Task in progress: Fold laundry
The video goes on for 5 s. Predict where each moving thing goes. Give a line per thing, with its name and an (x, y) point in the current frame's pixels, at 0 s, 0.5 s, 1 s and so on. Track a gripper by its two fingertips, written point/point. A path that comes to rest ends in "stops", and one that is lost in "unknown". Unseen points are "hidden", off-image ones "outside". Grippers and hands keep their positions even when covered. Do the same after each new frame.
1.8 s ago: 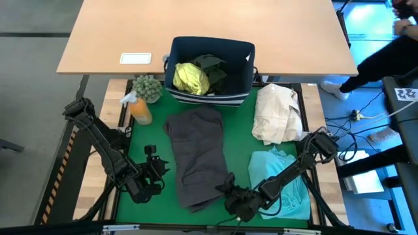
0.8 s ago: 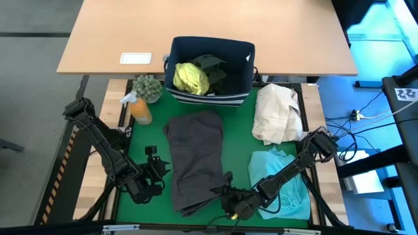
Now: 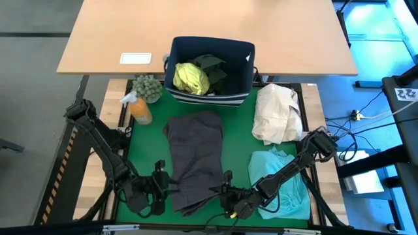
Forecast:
robot's left gripper: (180, 185)/(180, 191) (188, 196)/(187, 202) (188, 205)/(187, 211) (189, 195)/(187, 201) (167, 176)/(167, 181) (156, 181)/(155, 185) (156, 187)/(156, 188) (166, 178)/(167, 184) (174, 187)/(175, 206) (179, 198)/(180, 217) (190, 200)/(189, 221)

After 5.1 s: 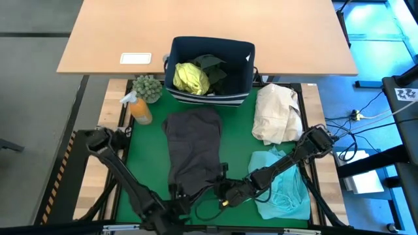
dark grey trousers: (193, 153) (192, 151) (192, 149) (192, 148) (192, 149) (189, 157) (188, 169) (189, 179) (186, 172) (187, 172) (184, 152)
robot's left gripper: (189, 197)/(190, 217) (185, 189)/(191, 206) (177, 187)/(185, 203) (176, 188)/(184, 204) (175, 185)/(180, 196) (175, 198)/(175, 199) (178, 229)/(178, 231) (171, 212)/(171, 214) (175, 203)/(175, 205) (175, 195)/(175, 197) (170, 165)/(170, 166)
robot's right gripper: (206, 183)/(206, 181) (205, 182)/(205, 181) (205, 182)/(205, 180) (205, 182)/(205, 181) (205, 183)/(205, 181) (208, 186)/(208, 185) (216, 224)/(216, 222) (203, 196)/(203, 194) (196, 182)/(195, 180) (201, 180)/(201, 178) (194, 144)/(194, 142)

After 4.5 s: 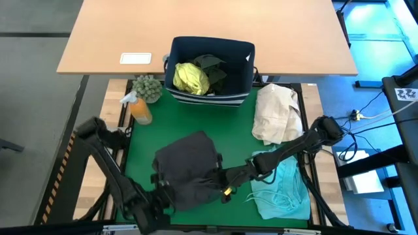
dark grey trousers: (187, 172) (184, 152) (185, 142) (187, 141) stops
robot's left gripper: (175, 195)/(175, 197) (170, 165)/(170, 166) (165, 148)/(166, 149) (166, 149)/(169, 152) (160, 145)/(164, 149) (164, 148)/(167, 152) stops
robot's right gripper: (201, 180)/(201, 178) (194, 144)/(194, 142) (192, 132)/(192, 131) (195, 132)/(197, 127) (198, 133)/(200, 125) (196, 148)/(196, 142) (195, 152)/(195, 146) (196, 169)/(195, 163) (199, 170)/(198, 164) (196, 178)/(195, 171) (198, 181)/(195, 169)

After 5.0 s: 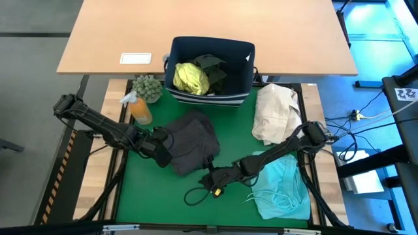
dark grey trousers: (189, 142) (189, 142) (189, 142) (190, 145) (196, 162) (195, 165) stops
robot's left gripper: (164, 148)/(167, 152) (164, 148)/(167, 152) (164, 148)/(167, 152) (164, 148)/(167, 152) (164, 148)/(167, 152) (164, 148)/(167, 152) (168, 146)/(172, 149) (188, 161)/(189, 166) (189, 173)/(188, 179) (183, 188)/(181, 195) (185, 187)/(185, 194)
robot's right gripper: (198, 181)/(195, 169) (201, 171)/(199, 156) (201, 159)/(200, 149) (202, 160)/(202, 159) (213, 185)/(212, 184) (209, 184)/(209, 183) stops

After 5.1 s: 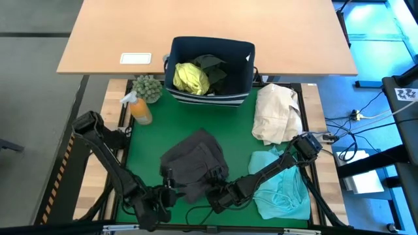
dark grey trousers: (195, 165) (195, 165) (194, 165) (194, 165) (194, 164) (196, 162) (197, 161) (198, 159) (196, 161) (194, 165) (194, 180)
robot's left gripper: (186, 186)/(186, 193) (185, 179)/(184, 188) (188, 192)/(185, 206) (191, 191)/(188, 207) (193, 187)/(192, 202) (195, 184)/(194, 194) (196, 186)/(196, 187) (195, 187)/(195, 189) (194, 189)/(194, 191) (192, 197)/(192, 199) (187, 217)/(186, 219)
robot's right gripper: (208, 183)/(208, 182) (208, 183)/(208, 182) (208, 183)/(208, 182) (207, 182)/(207, 181) (207, 181)/(207, 180) (209, 181)/(209, 181) (213, 186)/(212, 180) (220, 186)/(217, 173) (221, 174)/(219, 161) (220, 171)/(220, 170) (224, 197)/(224, 196)

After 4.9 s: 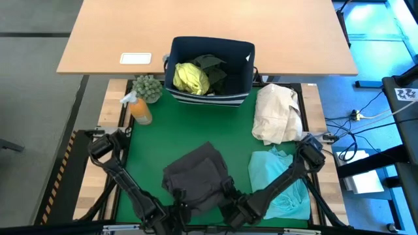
dark grey trousers: (196, 178) (188, 189) (176, 193) (175, 182) (178, 175) (198, 176) (216, 176) (225, 187) (232, 178) (235, 179) (238, 181)
robot's left gripper: (189, 214)/(188, 216) (172, 220)/(172, 223) (163, 224)/(162, 226) (156, 208)/(156, 210) (166, 202)/(166, 204) (184, 195)/(184, 197) (197, 182)/(197, 185) (213, 164)/(213, 166) (229, 149)/(228, 151) (238, 145)/(237, 147) (239, 147)/(238, 149)
robot's right gripper: (224, 192)/(224, 191) (215, 205)/(215, 205) (202, 198)/(202, 198) (189, 179)/(189, 179) (204, 177)/(204, 177) (227, 177)/(227, 177) (243, 172)/(243, 172) (256, 198)/(256, 198) (259, 200)/(259, 199) (256, 203)/(256, 203) (253, 210)/(252, 203)

